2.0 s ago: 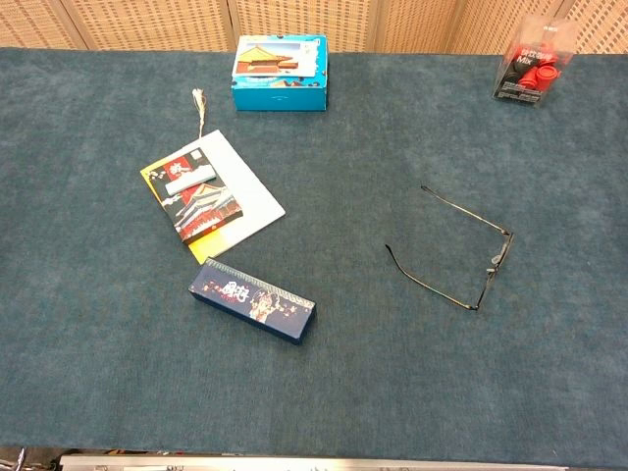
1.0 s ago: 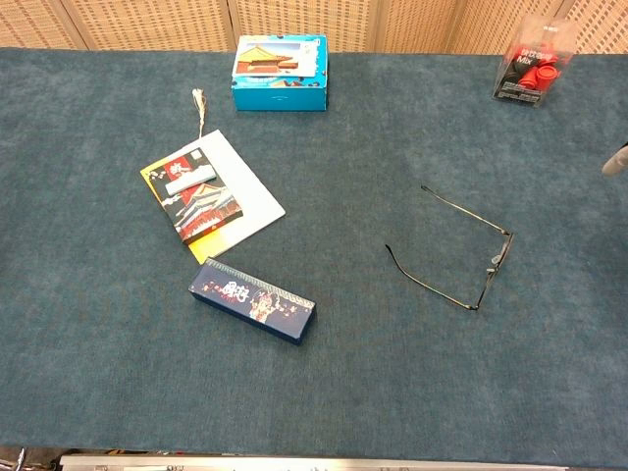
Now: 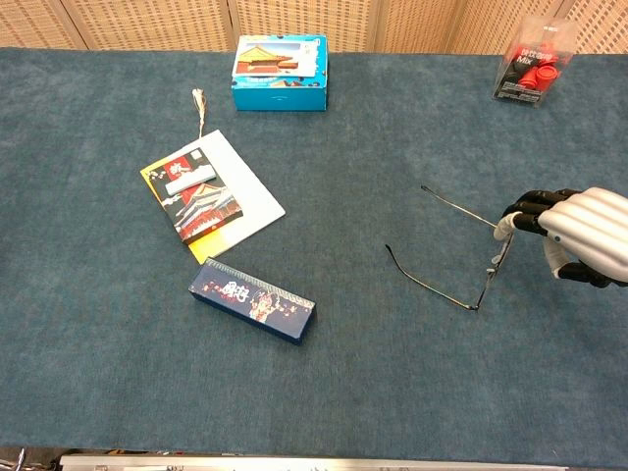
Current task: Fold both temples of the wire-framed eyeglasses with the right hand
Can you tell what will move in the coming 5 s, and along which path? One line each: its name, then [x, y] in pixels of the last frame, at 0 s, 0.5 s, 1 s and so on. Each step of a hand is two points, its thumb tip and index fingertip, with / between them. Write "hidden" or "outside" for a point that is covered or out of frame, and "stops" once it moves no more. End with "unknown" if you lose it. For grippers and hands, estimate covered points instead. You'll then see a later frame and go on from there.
wire-framed eyeglasses: [463, 254] [463, 254] [464, 255] [473, 257] [492, 260] [543, 278] [537, 274] [533, 282] [528, 295] [529, 300] [529, 301]
five-fingered robot hand: [548, 240]/[498, 236] [531, 257]/[483, 256] [529, 267]/[481, 269] [543, 275]/[494, 279] [562, 286]/[512, 288] [577, 291]/[521, 294] [570, 288]/[514, 292] [556, 277]/[490, 279] [557, 274]/[489, 276] [558, 272]/[490, 275] [557, 263]/[484, 262]

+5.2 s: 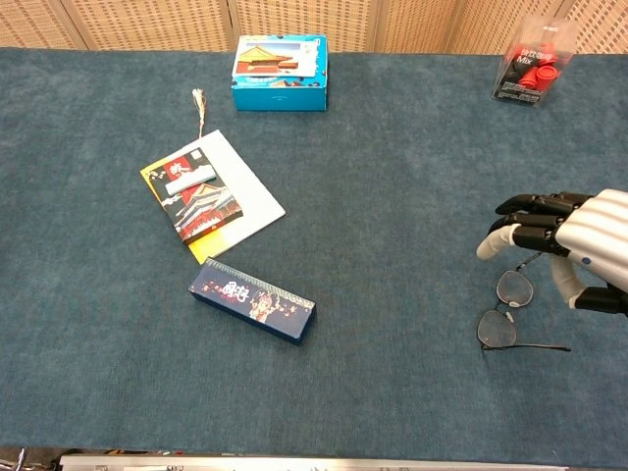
five-fingered robot hand: [556, 258]/[481, 256] [554, 236]/[502, 204] [603, 208]/[558, 155] [625, 205]/[582, 146] outside [626, 199]/[614, 139] [626, 206]/[600, 148] [611, 218]/[570, 162] [586, 229]/[544, 175] [566, 240]/[525, 190] [552, 253]/[510, 203]

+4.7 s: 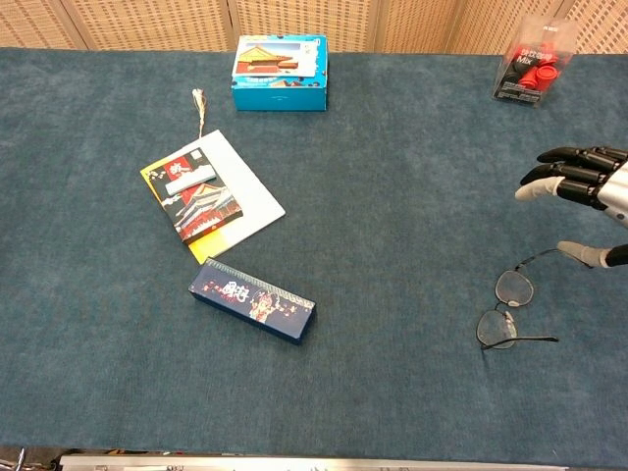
wire-framed eyeglasses: [521, 303] [519, 304] [523, 306] [524, 307] [524, 307] [524, 307] [522, 309] [517, 312] [515, 314] [518, 315] [520, 313]
five-fingered robot hand: [559, 245]/[517, 196] [548, 258]/[505, 208] [556, 262]/[513, 211] [572, 260]/[529, 206] [573, 247]/[531, 193] [553, 235]/[514, 181] [536, 249]/[498, 197] [522, 261]/[485, 212] [512, 274]/[474, 228] [511, 282]/[473, 237] [513, 285]/[474, 242]

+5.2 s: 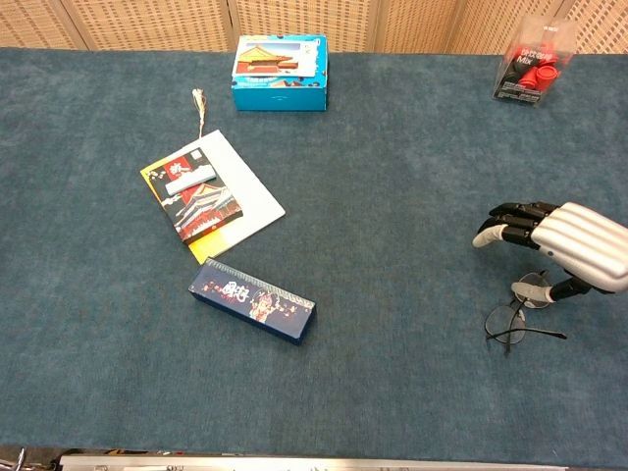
five-fingered robot hand: [513, 287]/[475, 243] [520, 266]/[481, 216] [515, 265]/[469, 208] [496, 303]/[443, 251] [491, 326]/[435, 278] [496, 340]/[439, 297] [503, 321]/[450, 286] [514, 308]/[463, 275] [531, 298]/[481, 266] [543, 287]/[495, 256] [545, 277]/[501, 247]

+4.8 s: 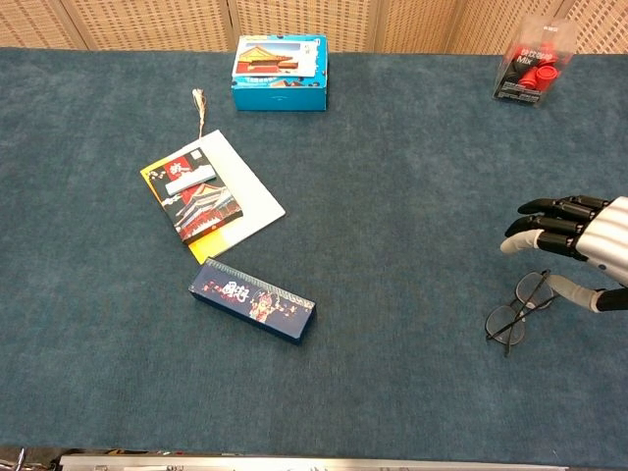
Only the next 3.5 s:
five-fingered robot hand: [548, 280]/[502, 248] [542, 274]/[499, 244] [547, 283]/[506, 254] [552, 287]/[512, 260] [557, 282]/[517, 254] [568, 231]/[528, 194] outside outside

